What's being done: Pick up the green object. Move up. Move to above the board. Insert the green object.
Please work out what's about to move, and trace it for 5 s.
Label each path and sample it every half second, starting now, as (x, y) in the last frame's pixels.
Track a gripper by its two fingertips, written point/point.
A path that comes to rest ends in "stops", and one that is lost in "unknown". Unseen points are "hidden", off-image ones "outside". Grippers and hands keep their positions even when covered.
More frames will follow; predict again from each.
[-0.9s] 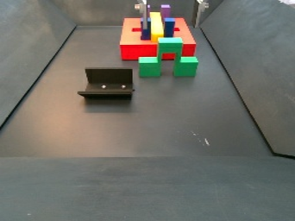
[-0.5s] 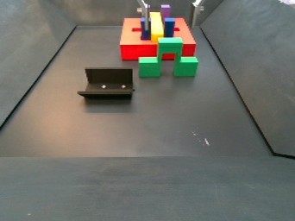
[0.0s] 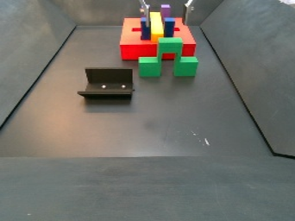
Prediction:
green arch-shaped block: (169, 59) (169, 59) (169, 59) (169, 58) (170, 58) (171, 57) (173, 57) (175, 54) (177, 42) hidden hidden
gripper: (147, 24)/(182, 23) (152, 31)/(184, 30) (152, 39)/(184, 37) (153, 46)/(183, 45) (161, 49)/(174, 48) (163, 48)/(177, 47) (166, 48)/(179, 48) (167, 48)/(181, 47) (168, 21)/(183, 21) outside outside

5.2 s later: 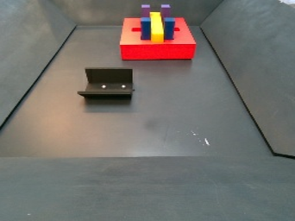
green arch-shaped block: hidden hidden (151, 1) (151, 4) (152, 5) (154, 6) (156, 8) (157, 11) (157, 14) (156, 18) (155, 23)
gripper: outside outside outside outside outside outside outside outside (149, 3)/(161, 2) (149, 7)/(160, 7) (149, 15)/(159, 14)

